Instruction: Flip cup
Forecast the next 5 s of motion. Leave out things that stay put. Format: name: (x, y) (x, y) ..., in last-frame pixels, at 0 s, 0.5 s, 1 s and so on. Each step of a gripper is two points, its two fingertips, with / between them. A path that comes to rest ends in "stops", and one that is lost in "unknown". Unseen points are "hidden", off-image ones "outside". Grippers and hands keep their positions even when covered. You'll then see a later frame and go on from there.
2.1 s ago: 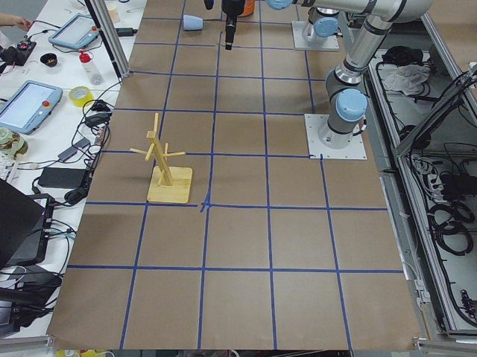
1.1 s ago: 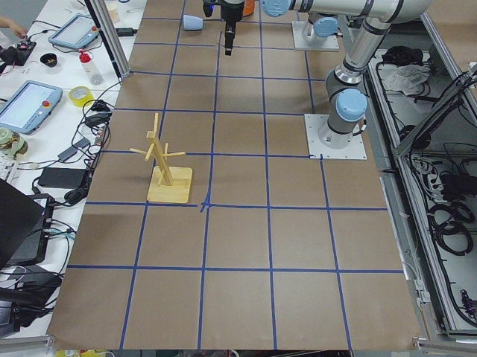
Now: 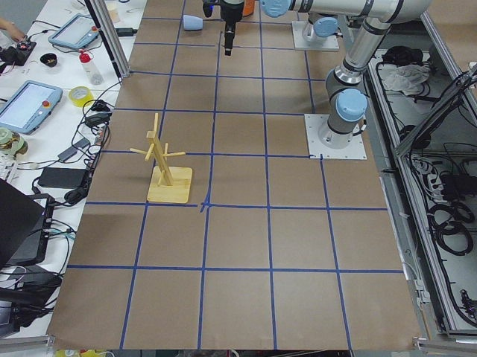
light blue cup: (193, 23) (193, 23) (193, 23) (193, 23) (191, 21) (189, 19) (187, 17) (191, 39) (196, 64) (199, 76) (203, 83)
robot's right gripper: outside (208, 0)/outside (197, 18)/(200, 8) (192, 26)/(195, 16) (191, 31)/(193, 21) (190, 31)/(192, 23) (188, 27)/(185, 18) (191, 46)/(181, 38) (202, 72)/(188, 67) (208, 83)/(194, 81) (212, 89)/(198, 87)

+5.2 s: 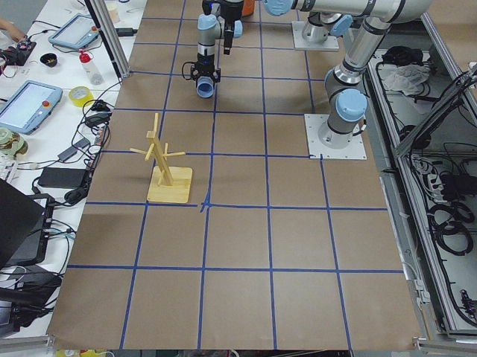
robot's left gripper: (227, 55)/(227, 40) (226, 57)/(226, 41) (228, 57)/(226, 41) (226, 63)/(223, 45) (218, 73)/(216, 54) (211, 90)/(208, 71) (204, 91)/(202, 71) (208, 90)/(206, 72) (206, 92)/(204, 74) (205, 88)/(202, 72) (204, 82)/(203, 77)
robot's right gripper: (213, 90)/(198, 89) (211, 83)/(193, 81) (209, 57)/(194, 50) (211, 24)/(202, 14) (222, 3)/outside outside outside outside outside outside outside

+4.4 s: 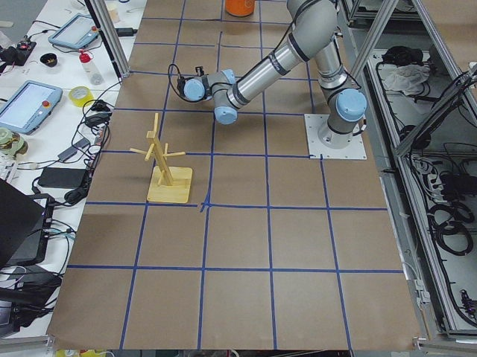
robot's left gripper: (205, 89)/(202, 72) (204, 83)/(203, 75) (203, 78)/(203, 77) (197, 76)/(197, 75) (191, 95)/(191, 94) (188, 106)/(188, 106) (187, 113)/(187, 112) (185, 114)/(188, 105) (193, 95)/(197, 80) (212, 65)/(214, 50) (229, 48)/(230, 33)

